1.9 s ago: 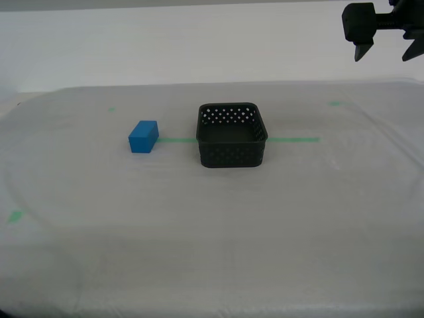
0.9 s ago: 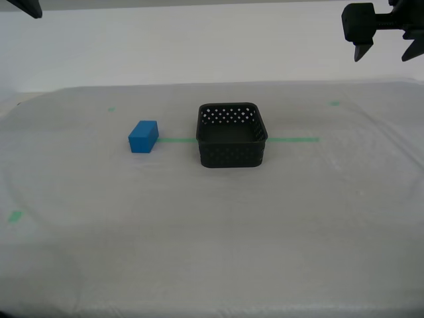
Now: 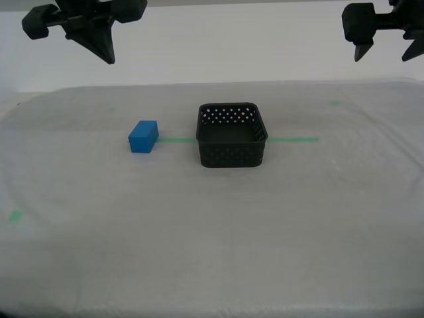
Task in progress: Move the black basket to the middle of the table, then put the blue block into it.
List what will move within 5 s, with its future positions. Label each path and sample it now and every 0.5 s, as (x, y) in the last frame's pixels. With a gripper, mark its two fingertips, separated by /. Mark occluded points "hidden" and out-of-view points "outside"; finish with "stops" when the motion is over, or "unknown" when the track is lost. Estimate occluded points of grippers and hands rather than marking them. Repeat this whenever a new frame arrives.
robot's left gripper: (113, 64)/(113, 64) (126, 74)/(126, 74) (124, 74)/(128, 74) (112, 75)/(142, 72) (117, 91)/(153, 88) (128, 116)/(162, 116) (129, 130)/(162, 132) (131, 131)/(163, 134) (130, 139)/(162, 141) (135, 139)/(158, 141) (139, 140)/(153, 140)

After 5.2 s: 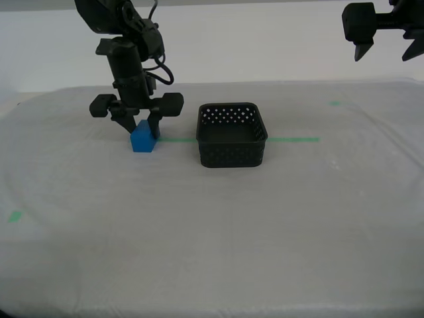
blue block: (145, 136) (142, 104) (150, 91) (183, 66) (187, 56) (201, 73) (204, 76) (210, 103) (217, 125) (227, 117) (230, 124)
robot's left gripper: (139, 139)/(154, 139) (137, 108)/(152, 107) (141, 95)/(157, 95) (178, 71)/(193, 71) (182, 59)/(197, 58) (194, 76)/(210, 75) (197, 79)/(212, 79) (208, 108)/(223, 108) (209, 126)/(224, 127) (221, 118)/(236, 118) (220, 118)/(239, 119)

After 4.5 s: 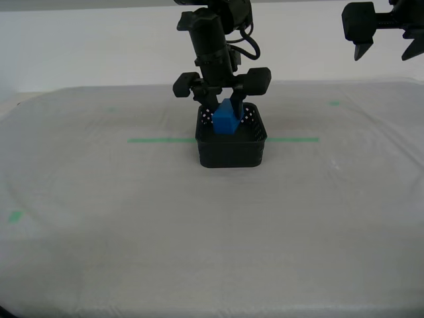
blue block: (227, 117) (230, 125) (233, 133) stops
robot's left gripper: (221, 118)/(236, 118) (220, 118)/(239, 119) (218, 119)/(241, 119) (217, 118)/(240, 118) (227, 108)/(232, 108) (213, 102)/(219, 103) (191, 75)/(203, 77) (162, 58)/(179, 60) (139, 59)/(158, 60) (122, 45)/(141, 47) (98, 34)/(118, 35)

